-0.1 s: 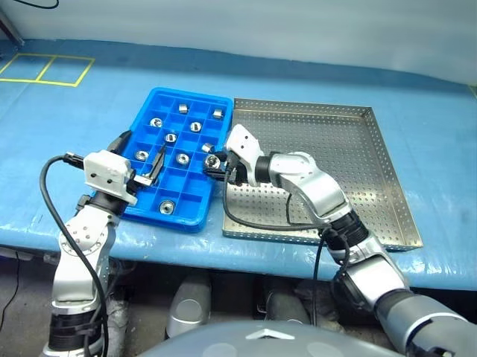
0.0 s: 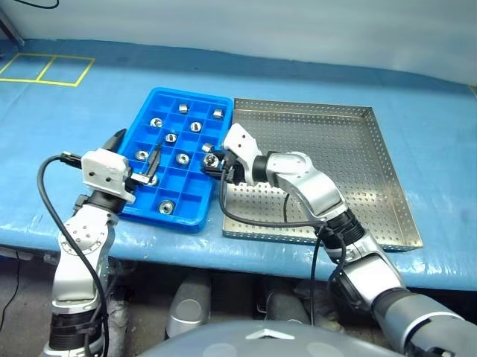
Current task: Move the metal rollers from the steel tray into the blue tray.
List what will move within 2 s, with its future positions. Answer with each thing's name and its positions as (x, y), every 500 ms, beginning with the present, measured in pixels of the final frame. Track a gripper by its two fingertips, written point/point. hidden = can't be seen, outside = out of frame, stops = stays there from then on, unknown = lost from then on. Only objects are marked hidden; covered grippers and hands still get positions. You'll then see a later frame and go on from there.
metal roller: (211, 160) (207, 170) (203, 181) hidden hidden
left gripper: (125, 129)/(160, 144) (122, 128)/(156, 142) (118, 127)/(153, 140) (187, 135)/(215, 153) (200, 137)/(228, 155)
right gripper: (209, 152)/(201, 170) (215, 151)/(205, 171) (220, 150)/(208, 172) (266, 151)/(243, 167) (288, 154)/(261, 167)

